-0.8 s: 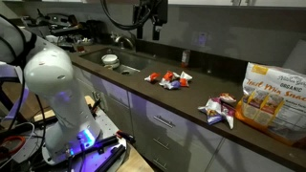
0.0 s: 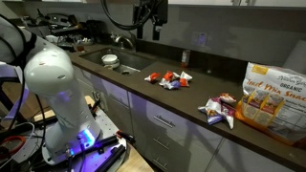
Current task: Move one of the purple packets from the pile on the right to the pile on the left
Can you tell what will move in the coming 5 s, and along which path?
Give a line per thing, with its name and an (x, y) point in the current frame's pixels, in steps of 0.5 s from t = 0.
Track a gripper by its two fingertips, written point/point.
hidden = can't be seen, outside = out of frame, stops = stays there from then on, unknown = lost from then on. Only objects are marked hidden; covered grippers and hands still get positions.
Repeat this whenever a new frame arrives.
gripper: (155, 40)/(141, 39) (167, 43)/(152, 42) (176, 57)/(163, 53) (180, 63)/(167, 60) (186, 59)/(173, 58) (199, 68)/(185, 69) (202, 82)/(190, 81) (201, 87)/(190, 85) (205, 85)/(194, 83) (217, 88)/(206, 86) (226, 97)/(215, 95)

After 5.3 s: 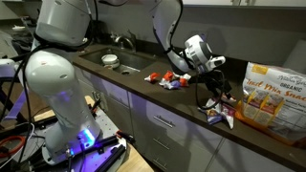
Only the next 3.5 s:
small purple and white snack packet: (228, 98) (230, 99) (231, 95) (223, 82) (202, 75) (180, 68) (166, 74) (153, 78)
gripper: (229, 98)/(218, 97) (232, 97)/(225, 96) (231, 92)/(230, 92) (224, 78)/(224, 78) (200, 73)/(200, 73) (179, 63)/(179, 63) (164, 62)/(164, 62) (162, 64)/(158, 61)

